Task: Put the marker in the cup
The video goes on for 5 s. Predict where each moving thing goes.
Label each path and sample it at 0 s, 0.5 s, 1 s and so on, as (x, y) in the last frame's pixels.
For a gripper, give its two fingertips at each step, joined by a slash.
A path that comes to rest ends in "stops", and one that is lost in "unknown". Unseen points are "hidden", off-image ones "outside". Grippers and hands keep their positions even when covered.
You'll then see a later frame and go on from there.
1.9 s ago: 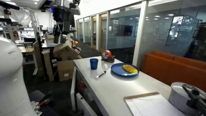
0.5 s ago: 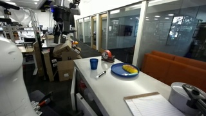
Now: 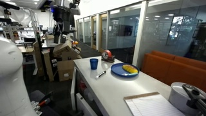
gripper: (64, 43)/(57, 43) (64, 43)/(57, 43) (69, 46)/(62, 46) (80, 55)/(72, 54) (92, 64)/(85, 62) (102, 66)/(94, 64) (105, 68)/(98, 66) (107, 69)/(99, 67) (107, 69)/(99, 67) (105, 71)/(97, 68) (104, 73)/(96, 70)

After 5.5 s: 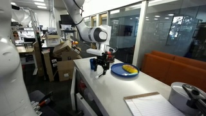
black and white marker: (101, 74) (101, 74) (100, 74) (100, 73) (100, 68) (97, 62) (95, 56) (92, 52) stops
gripper: (104, 74)/(95, 71) (104, 76)/(96, 73) (102, 76)/(98, 74) (100, 76)/(99, 75) (103, 68)/(101, 67) (101, 59)/(99, 58) (96, 55)/(94, 54) (92, 54)/(90, 53) stops

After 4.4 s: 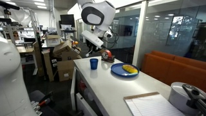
black and white marker: (91, 52) (91, 51) (90, 49) (90, 50) (92, 51) (94, 51) (95, 53) (95, 55) (94, 57) (95, 59) (96, 61)
gripper: (92, 54)/(90, 53) (92, 54)/(90, 53) (89, 52)/(88, 51) (91, 51)/(89, 50) (91, 55)/(90, 53) (92, 53)/(90, 52) (94, 53)/(92, 52) (94, 55)/(93, 54) (95, 56)/(94, 56) (96, 59)/(93, 57) (99, 59)/(92, 55)

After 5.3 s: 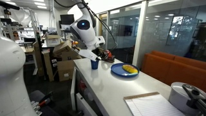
black and white marker: (97, 62) (97, 62) hidden hidden (107, 69) (107, 68) (106, 69) (105, 69) (104, 70) (106, 69) (107, 69)
blue plastic cup: (95, 64) (95, 64) (97, 65) (100, 66) (104, 66) (105, 66) (104, 66) (103, 66) (102, 67) (104, 66) (104, 66)
gripper: (102, 59)/(93, 56) (105, 63)/(96, 61) (111, 75)/(101, 73) (122, 82)/(110, 81) (133, 70)/(121, 72) (126, 59)/(115, 63) (116, 53)/(105, 54) (104, 56)/(94, 55) (102, 56)/(92, 54) (98, 57)/(89, 54) (96, 60)/(88, 55)

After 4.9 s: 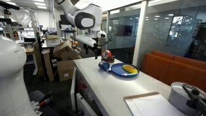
gripper: (96, 59)/(88, 54) (100, 59)/(92, 54) (104, 60)/(96, 56) (110, 61)/(102, 57) (114, 63)/(106, 59) (111, 64)/(103, 61) (105, 64)/(97, 59) (100, 65)/(93, 59) (102, 66)/(95, 59) (102, 65)/(94, 58) (106, 65)/(98, 59)

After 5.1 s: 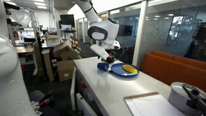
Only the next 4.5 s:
black and white marker: (106, 69) (105, 70) (105, 70) (104, 68) (103, 66) (110, 66) (120, 71) (122, 73) (120, 74) (118, 75)
blue plastic cup: (103, 67) (102, 67) (101, 67) (101, 67) (103, 66) (110, 67) (120, 72) (122, 74) (119, 76) (117, 76)
gripper: (107, 65)/(99, 59) (107, 66)/(99, 61) (104, 68)/(97, 62) (102, 67)/(97, 64) (100, 67)/(99, 66) (106, 68)/(106, 67) (119, 74)/(118, 74) (117, 76)/(116, 75) (115, 76)/(115, 76) (113, 78)/(113, 78)

